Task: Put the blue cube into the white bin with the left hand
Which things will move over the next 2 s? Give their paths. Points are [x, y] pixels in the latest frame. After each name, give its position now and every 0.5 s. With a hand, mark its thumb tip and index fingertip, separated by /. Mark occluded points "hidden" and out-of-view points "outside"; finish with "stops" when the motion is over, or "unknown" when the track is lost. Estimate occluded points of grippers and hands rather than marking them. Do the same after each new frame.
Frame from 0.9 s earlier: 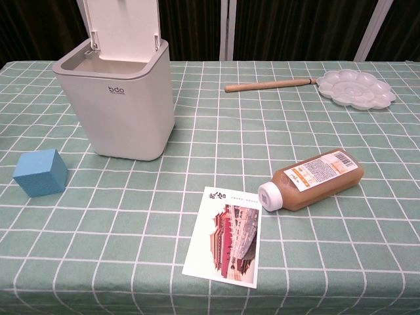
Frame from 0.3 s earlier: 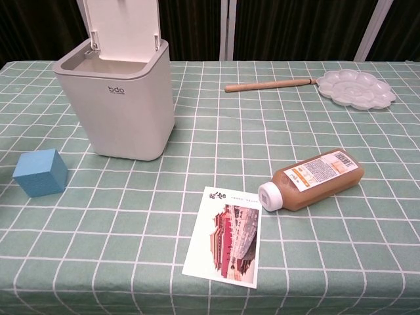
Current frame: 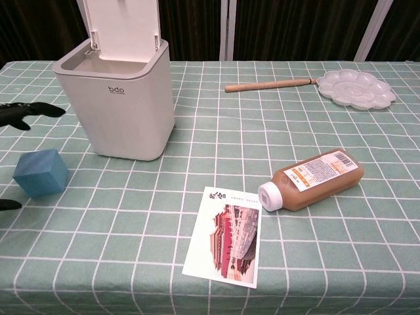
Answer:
blue cube: [41, 173] [39, 175] [28, 177] hidden [107, 13]
left robot hand: [22, 205]/[66, 112] [43, 206]/[78, 138] [49, 190]/[51, 168] outside [123, 22]/[118, 0]

